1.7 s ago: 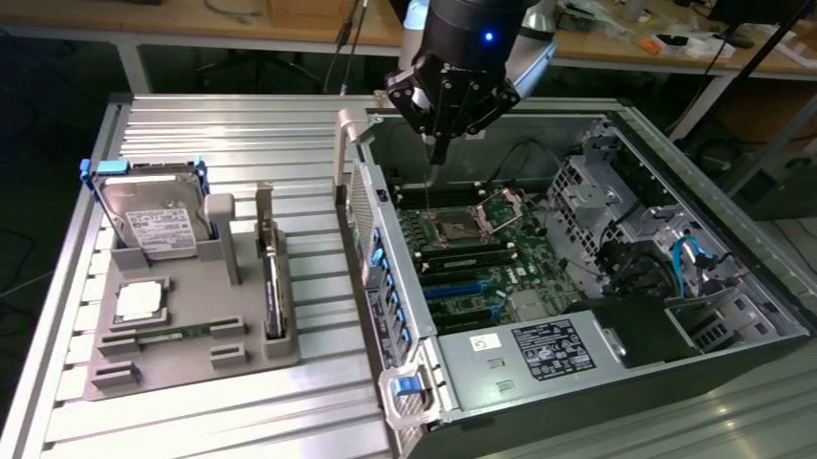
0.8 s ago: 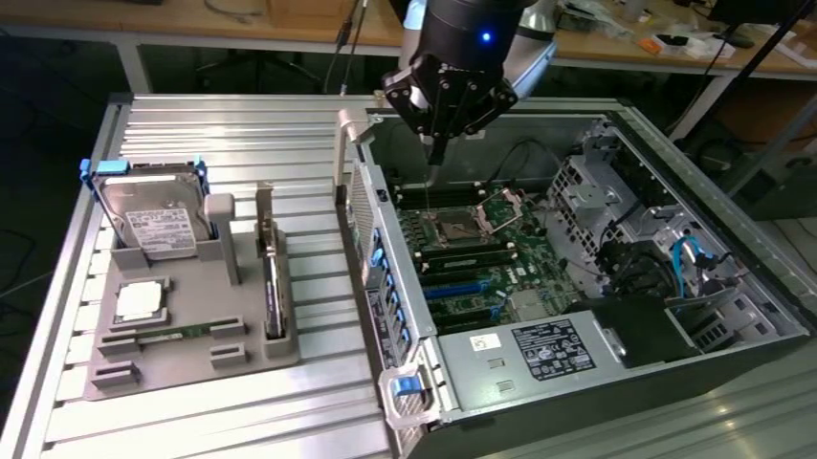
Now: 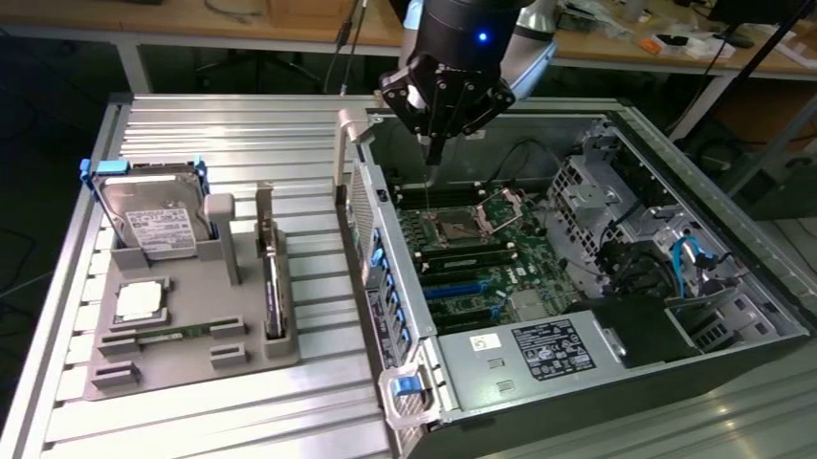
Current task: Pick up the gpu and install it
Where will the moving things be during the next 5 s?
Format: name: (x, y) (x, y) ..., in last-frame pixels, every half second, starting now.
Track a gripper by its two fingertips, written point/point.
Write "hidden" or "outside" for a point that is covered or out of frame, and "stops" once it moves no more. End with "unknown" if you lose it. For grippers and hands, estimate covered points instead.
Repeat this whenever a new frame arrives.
gripper: (430, 158)/(430, 158) (429, 158)/(428, 158) (428, 158)/(427, 158) (426, 158)/(426, 158) (425, 159)/(425, 159) (422, 159)/(422, 159) (419, 159)/(419, 159) (417, 159)/(416, 159) (414, 160)/(413, 160) stops

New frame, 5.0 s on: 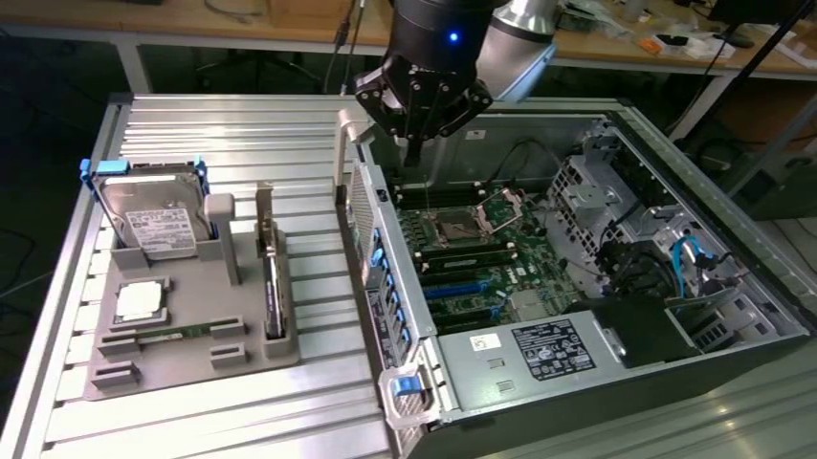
gripper: (409, 160)/(408, 160) (406, 160)/(406, 160) (404, 161)/(403, 161) (402, 161)/(401, 161) (399, 161)/(399, 161) (397, 161)/(397, 161) (395, 161)/(394, 161) (393, 162)/(393, 162) (391, 162)/(391, 162) (389, 162)/(388, 162) (383, 162)/(382, 162)

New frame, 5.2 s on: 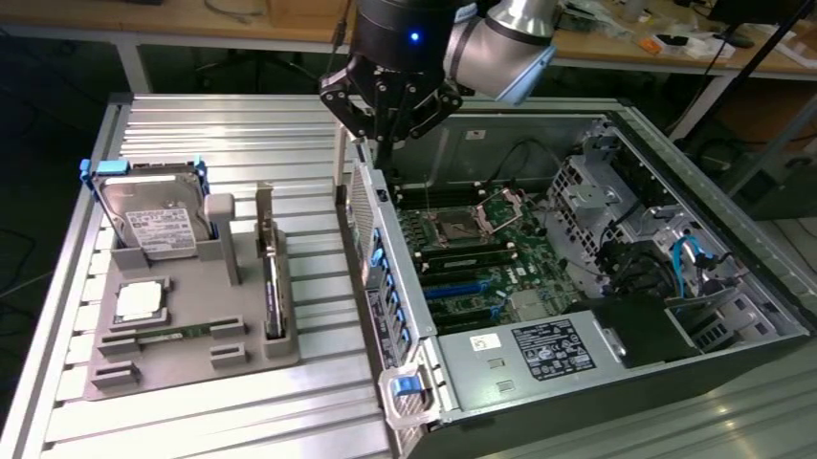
gripper: (381, 162)/(380, 162) (376, 162)/(375, 162) (371, 162)/(371, 162) (367, 162)/(367, 162) (364, 163)/(363, 163) (360, 163)/(359, 163) (356, 163)/(356, 163) (353, 163)/(352, 163) (349, 164)/(348, 164) (344, 164)/(344, 164) (341, 164)/(340, 164)

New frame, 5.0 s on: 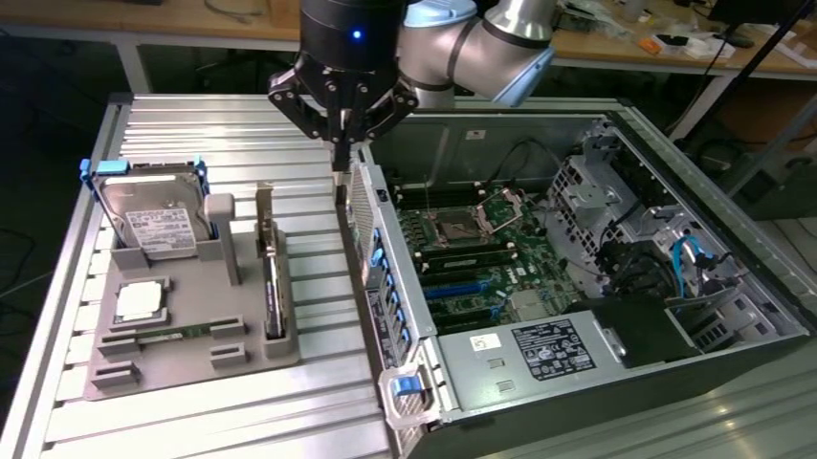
gripper: (341, 164)/(340, 164) (337, 165)/(336, 165) (333, 165)/(333, 165) (330, 165)/(329, 165) (327, 165)/(326, 165) (323, 165)/(323, 165) (321, 166)/(320, 166) (321, 166)/(320, 166) (321, 166)/(320, 166) (325, 166)/(316, 166) (337, 165)/(303, 165)

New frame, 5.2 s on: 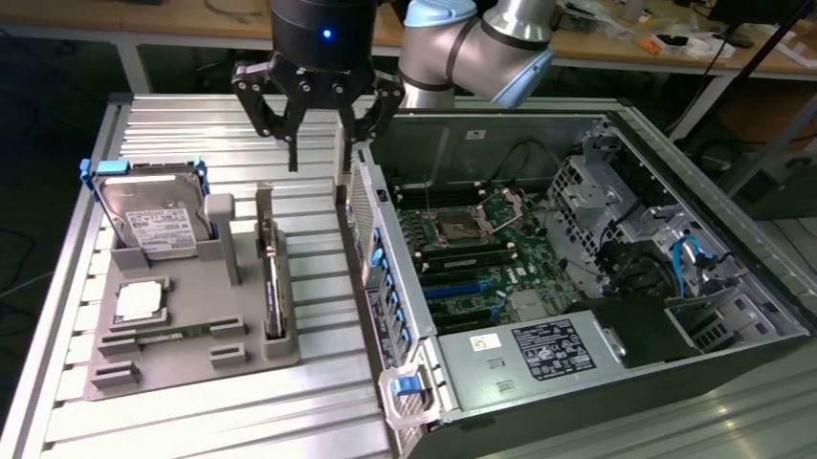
gripper: (340, 165)/(300, 164) (349, 163)/(291, 162) (349, 163)/(291, 162) (347, 163)/(290, 163) (345, 163)/(288, 163) (345, 163)/(287, 163) (345, 164)/(287, 164) (344, 168)/(288, 168) (343, 175)/(287, 175) (341, 183)/(286, 183) (339, 190)/(285, 191)

